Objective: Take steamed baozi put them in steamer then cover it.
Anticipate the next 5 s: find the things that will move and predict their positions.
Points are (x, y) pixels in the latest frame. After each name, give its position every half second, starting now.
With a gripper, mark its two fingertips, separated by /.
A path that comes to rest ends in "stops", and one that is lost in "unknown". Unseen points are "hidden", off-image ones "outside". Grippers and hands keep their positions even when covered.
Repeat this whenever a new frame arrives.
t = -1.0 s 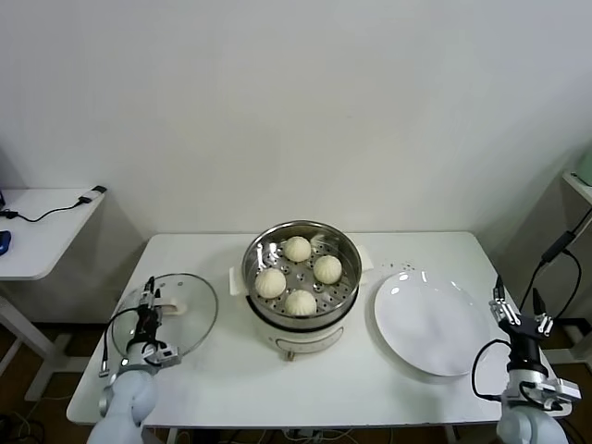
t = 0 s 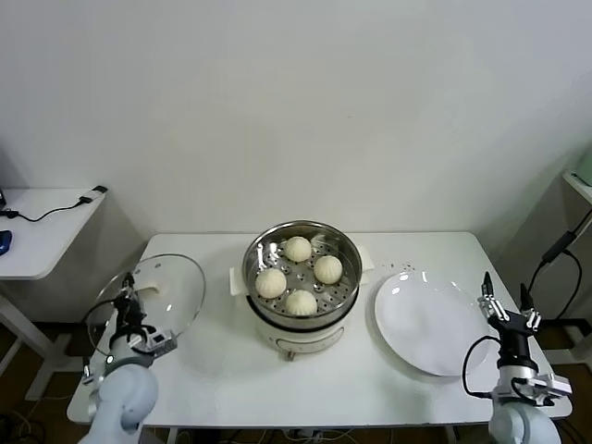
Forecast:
glass lid with white handle: (147, 303) (184, 273) (260, 251) (309, 256) (306, 259) (304, 263) stops
robot's left gripper: (128, 274)/(130, 276) (153, 244)/(156, 246) (237, 215)/(239, 218) (294, 220)/(295, 224) (300, 224)/(301, 227) (294, 227)/(294, 230) (292, 229)/(292, 232) (292, 231)/(292, 234) (296, 231)/(297, 241) (291, 227)/(300, 254) (215, 233)/(244, 256)
robot's right gripper: (518, 288)/(483, 276) (517, 291)/(481, 279) (524, 295)/(486, 282) (518, 298)/(482, 286) (516, 298)/(480, 286) (512, 298)/(476, 286) (510, 299)/(474, 287) (511, 300)/(475, 288) (510, 300)/(473, 288) (506, 300)/(470, 289) (473, 306)/(437, 301)

